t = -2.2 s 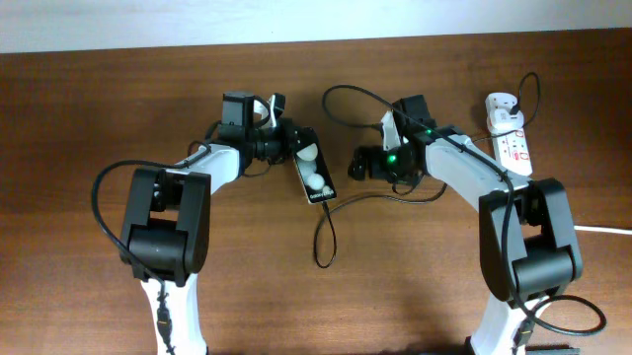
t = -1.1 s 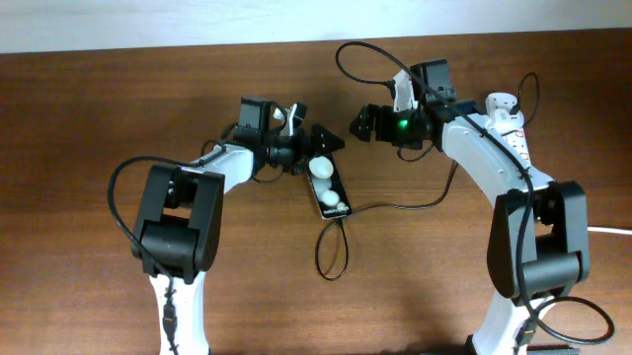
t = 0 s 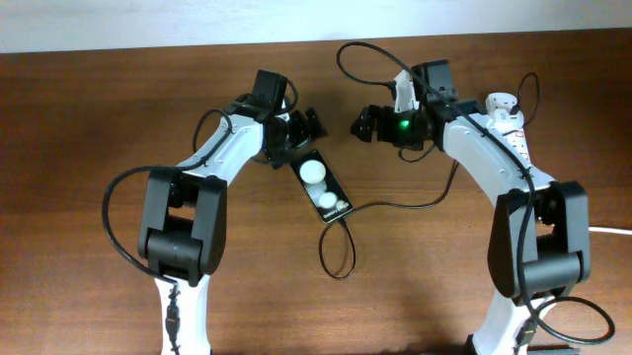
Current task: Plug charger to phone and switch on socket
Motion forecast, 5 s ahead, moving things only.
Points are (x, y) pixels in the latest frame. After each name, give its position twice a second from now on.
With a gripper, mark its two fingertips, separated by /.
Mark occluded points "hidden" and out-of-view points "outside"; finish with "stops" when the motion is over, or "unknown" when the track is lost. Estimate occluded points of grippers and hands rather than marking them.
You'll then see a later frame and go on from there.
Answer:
black smartphone: (322, 186) (324, 186) (324, 186) (330, 184) (336, 182) stops
robot's left gripper: (295, 155)/(327, 132) (292, 166)/(323, 140) (294, 169)/(325, 143) (304, 160)/(338, 139) (313, 160)/(349, 140) (298, 155)/(332, 134) (260, 168)/(306, 164) (255, 155)/(302, 156) stops
robot's right gripper: (354, 128)/(389, 135) (376, 127)/(410, 137) (376, 128)/(410, 139) (376, 128)/(410, 138) (376, 128)/(410, 138) (376, 128)/(410, 138) (392, 97)/(432, 109) (522, 98)/(560, 127) (497, 110)/(532, 129) (489, 116)/(523, 133) (485, 112)/(517, 130)

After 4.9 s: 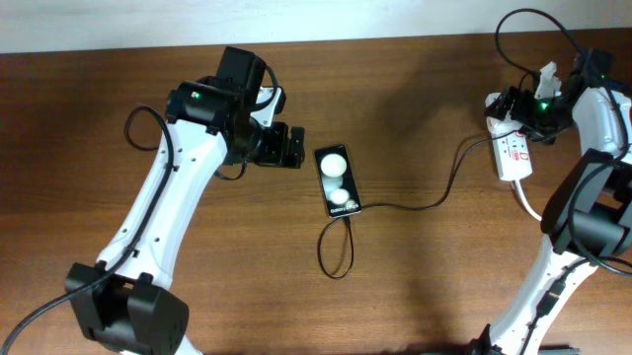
robot's left gripper: (255, 155)/(302, 156) (254, 156)/(302, 157) (254, 156)/(302, 157) (254, 156)/(301, 157) (254, 156)/(301, 157) (244, 146)/(292, 149) (179, 192)/(233, 190) (140, 221)/(193, 210) (149, 231)/(201, 221) (163, 226)/(216, 224) (163, 226)/(216, 224)
robot's right gripper: (485, 112)/(517, 129) (484, 112)/(515, 130) (479, 117)/(508, 139) (520, 108)/(556, 132) (493, 95)/(540, 118) stops

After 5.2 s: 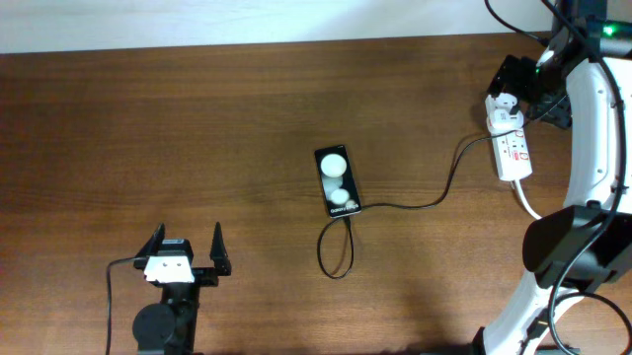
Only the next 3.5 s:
robot's right gripper: (494, 94)/(541, 117) (488, 118)/(532, 140) (501, 164)/(548, 179) (487, 203)/(535, 217) (455, 211)/(508, 211) stops

